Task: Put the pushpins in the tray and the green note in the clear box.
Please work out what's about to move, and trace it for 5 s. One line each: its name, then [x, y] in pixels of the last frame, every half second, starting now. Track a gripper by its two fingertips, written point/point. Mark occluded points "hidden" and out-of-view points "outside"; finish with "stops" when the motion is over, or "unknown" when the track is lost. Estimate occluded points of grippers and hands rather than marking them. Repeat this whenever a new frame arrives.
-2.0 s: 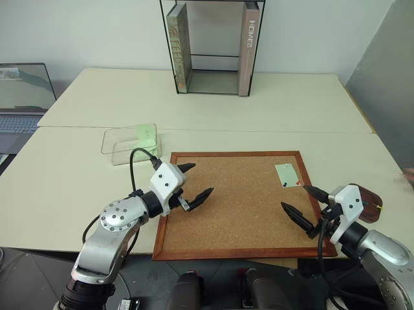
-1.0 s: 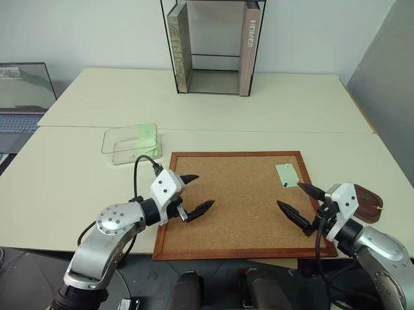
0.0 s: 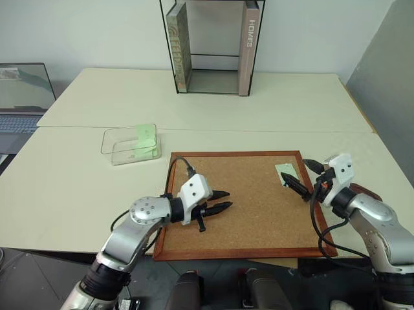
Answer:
left gripper: [230, 194]/[233, 203] [238, 203]/[239, 205] [239, 204]/[240, 206] [239, 205]/[240, 206] [238, 205]/[239, 207] [240, 207]/[241, 209] stops
right gripper: [302, 160]/[281, 172] [297, 155]/[277, 167] [293, 159]/[279, 166] [285, 163]/[283, 165] [285, 164]/[283, 166] [288, 166]/[286, 168] [297, 154]/[295, 156] [325, 162]/[323, 164] [358, 182]/[356, 183] [356, 184]/[349, 186] [346, 176]/[325, 184]

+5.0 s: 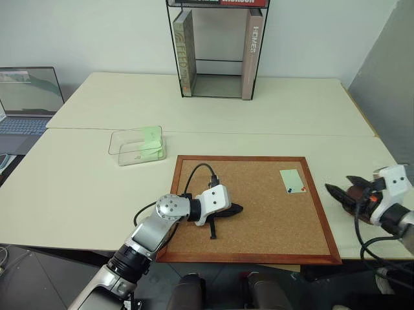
red pushpin: [303, 189] [303, 189] [303, 189] hidden hidden hidden hidden hidden hidden [373, 209] [373, 209]
right gripper: [346, 176]/[325, 184] [316, 180]/[296, 189] [311, 183]/[299, 188] [307, 179]/[302, 182] [306, 174]/[303, 175] [352, 183]/[349, 185] [361, 197]/[358, 199] [379, 184]/[358, 185] [354, 178]/[332, 182] [308, 181]/[292, 190] [295, 183]/[287, 189]

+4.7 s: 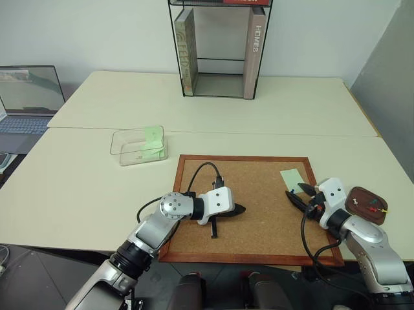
green note: [294, 181] [295, 180] [291, 174] [278, 160] [269, 158] [263, 157] [257, 156] [263, 164] [268, 172] [269, 176] [271, 175]
left gripper: [245, 208]/[246, 209] [244, 208]/[245, 209] [243, 195]/[244, 199] [239, 166]/[242, 174] [244, 154]/[249, 163] [252, 156]/[257, 162] [260, 157]/[265, 161] [263, 168]/[264, 169] [264, 173]/[266, 175] stops
right gripper: [298, 183]/[285, 191] [294, 183]/[288, 187] [288, 174]/[286, 176] [281, 152]/[279, 154] [273, 150]/[271, 153] [267, 150]/[265, 152] [260, 149]/[258, 152] [302, 145]/[300, 148] [359, 184]/[357, 187] [362, 198]/[360, 200] [360, 192]/[356, 195]

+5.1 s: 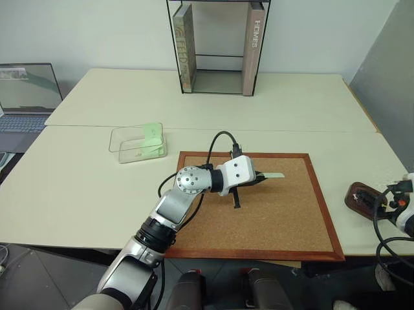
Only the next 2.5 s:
green note: [271, 175] [211, 142] [146, 121] [141, 129] [140, 134] [140, 135]
left gripper: [266, 176]/[268, 178] [214, 145]/[215, 146] [150, 125]/[151, 127] [136, 123]/[145, 130] [129, 121]/[148, 134] [129, 108]/[149, 128]
right gripper: [360, 190]/[356, 194] [303, 136]/[282, 158] [214, 132]/[199, 154] [204, 135]/[188, 158] [198, 134]/[182, 158] [217, 125]/[201, 144]

